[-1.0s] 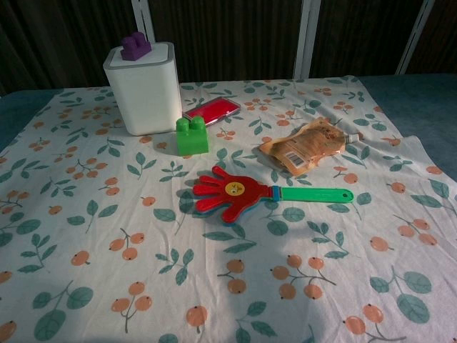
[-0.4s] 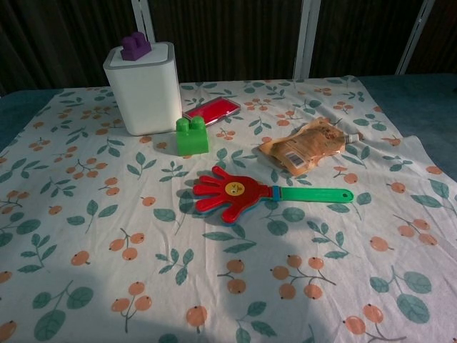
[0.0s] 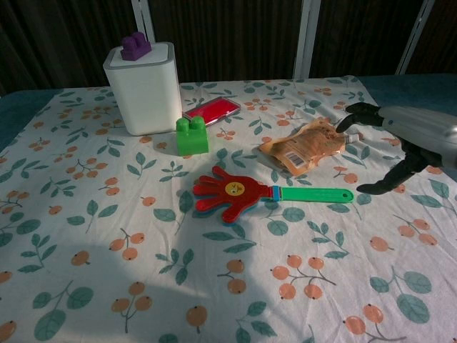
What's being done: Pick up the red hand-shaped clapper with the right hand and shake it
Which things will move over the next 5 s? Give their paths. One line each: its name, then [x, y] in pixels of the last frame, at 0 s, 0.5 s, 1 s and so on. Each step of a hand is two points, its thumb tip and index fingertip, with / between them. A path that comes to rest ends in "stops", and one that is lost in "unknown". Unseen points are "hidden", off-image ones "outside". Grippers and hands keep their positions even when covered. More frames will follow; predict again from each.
red hand-shaped clapper with green handle: [261, 194] [261, 194] [261, 194] [261, 194] [261, 194] [256, 181] [252, 180] [239, 134] [258, 74] [253, 144] [253, 64]
right robot hand: [358, 189]/[338, 131] [303, 189]/[296, 166] [293, 204]/[288, 182] [291, 206]/[286, 186] [290, 205]/[287, 187] [284, 187]/[281, 169] [278, 185]/[277, 169] [270, 151]/[271, 135] [292, 102]/[294, 82] [285, 156]/[284, 139] [293, 96]/[293, 74]

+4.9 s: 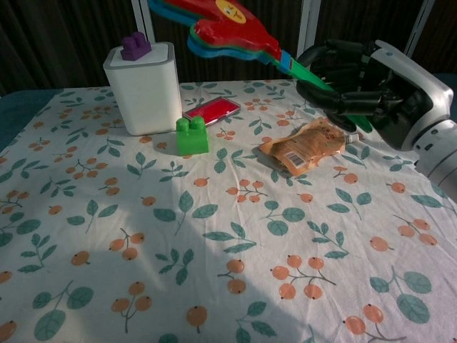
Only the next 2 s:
red hand-shaped clapper with green handle: [258, 49] [238, 121] [240, 177] [250, 195] [253, 197]
right robot hand: [298, 84]/[298, 62] [276, 138]/[275, 119] [272, 183]/[269, 165] [292, 200]/[276, 141] outside

